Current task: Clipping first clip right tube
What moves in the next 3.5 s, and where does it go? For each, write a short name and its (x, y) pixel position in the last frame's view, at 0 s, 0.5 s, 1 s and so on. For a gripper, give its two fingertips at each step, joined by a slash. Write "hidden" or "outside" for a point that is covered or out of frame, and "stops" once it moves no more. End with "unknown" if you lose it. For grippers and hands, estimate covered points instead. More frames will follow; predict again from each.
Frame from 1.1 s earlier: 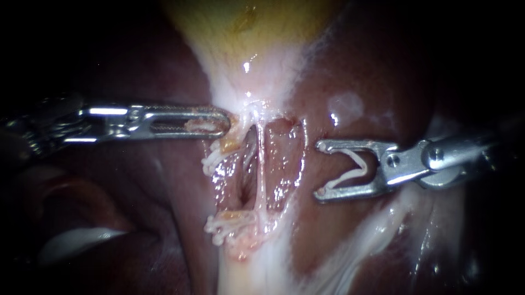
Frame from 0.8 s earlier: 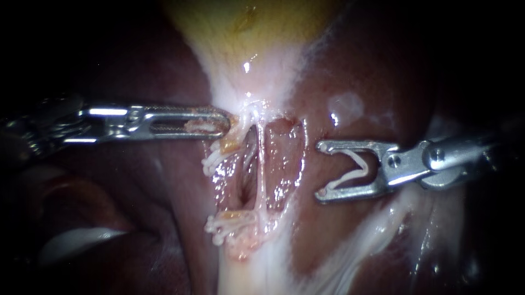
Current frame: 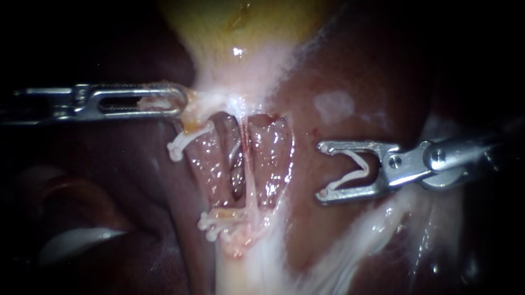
white surgical clip: (348, 171) (324, 176) (289, 179) (270, 185) (257, 192) (251, 199) (246, 206) (251, 206)
right gripper: (317, 147)/(317, 197) (294, 152)/(293, 202) (261, 157)/(257, 203) (243, 167)/(238, 209) (229, 175)/(227, 217) (222, 187)/(221, 220) (217, 203)/(217, 221) (222, 207)/(222, 219)

